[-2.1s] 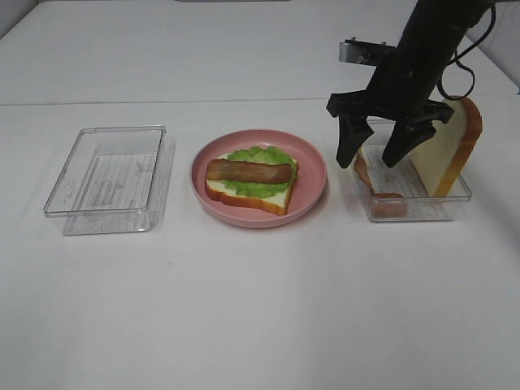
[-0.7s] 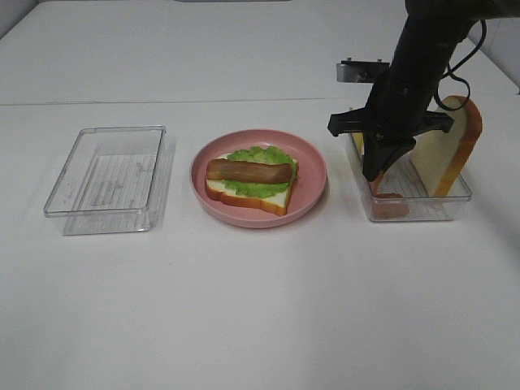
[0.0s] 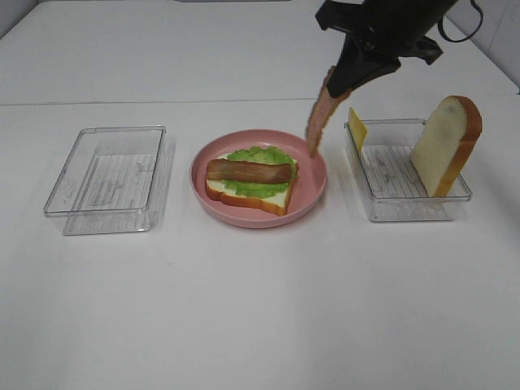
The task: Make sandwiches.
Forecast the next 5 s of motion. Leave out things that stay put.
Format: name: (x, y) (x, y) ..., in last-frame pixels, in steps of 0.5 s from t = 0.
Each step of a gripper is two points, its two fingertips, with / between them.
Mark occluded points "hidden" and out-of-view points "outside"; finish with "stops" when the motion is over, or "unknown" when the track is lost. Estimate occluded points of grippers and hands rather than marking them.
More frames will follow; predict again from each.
bacon strip: (323, 110) (244, 86) (212, 136) (227, 147) (242, 158) (254, 167) stops
black robot gripper: (331, 94)/(336, 95) (244, 69)/(248, 73) (210, 121)/(214, 124) (236, 132)/(241, 134) (262, 143)/(267, 144) (246, 138)/(291, 146) (274, 115)/(323, 117) (321, 85)/(373, 80) (327, 106)/(371, 103) (334, 127)/(370, 126) (346, 123)/(363, 121)

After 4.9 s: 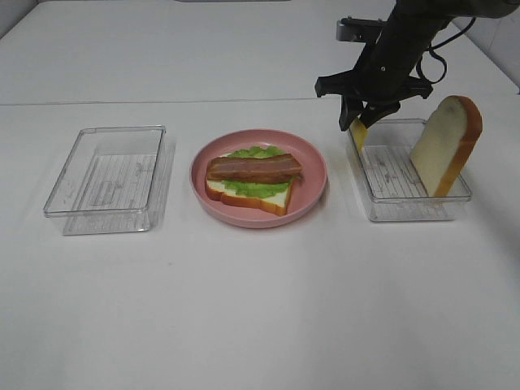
yellow cheese slice: (357, 132) (359, 114) (338, 93) (273, 99) (230, 134) (241, 152) (251, 171) stops
black robot gripper: (344, 129)/(364, 128) (351, 106)/(362, 105) (335, 79)/(340, 78) (272, 82)/(277, 82) (229, 115)/(239, 116) (237, 130)/(260, 134) (245, 145)/(281, 153) (274, 113)/(321, 116) (316, 97)/(371, 98) (376, 104)/(433, 107) (436, 111)/(496, 115)

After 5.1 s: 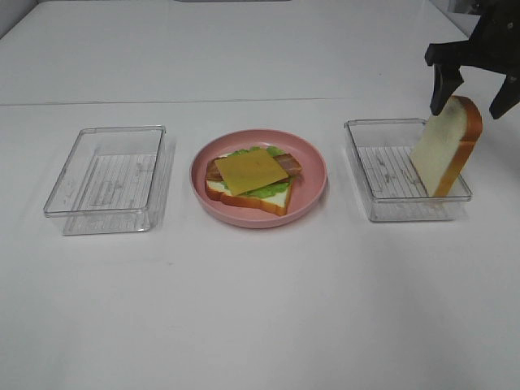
white bread slice: (446, 146) (446, 146) (412, 128) (347, 94) (264, 111) (248, 140) (248, 148) (251, 154) (252, 159) stops
black robot gripper: (435, 114)/(495, 118) (444, 128)/(475, 127) (419, 109)/(438, 108) (362, 73)/(379, 79) (281, 94)/(298, 103) (264, 126)/(281, 135) (263, 132)/(284, 146) (259, 136)/(295, 168) (273, 153)/(318, 177) (317, 136)/(370, 148) (388, 128)/(451, 130)

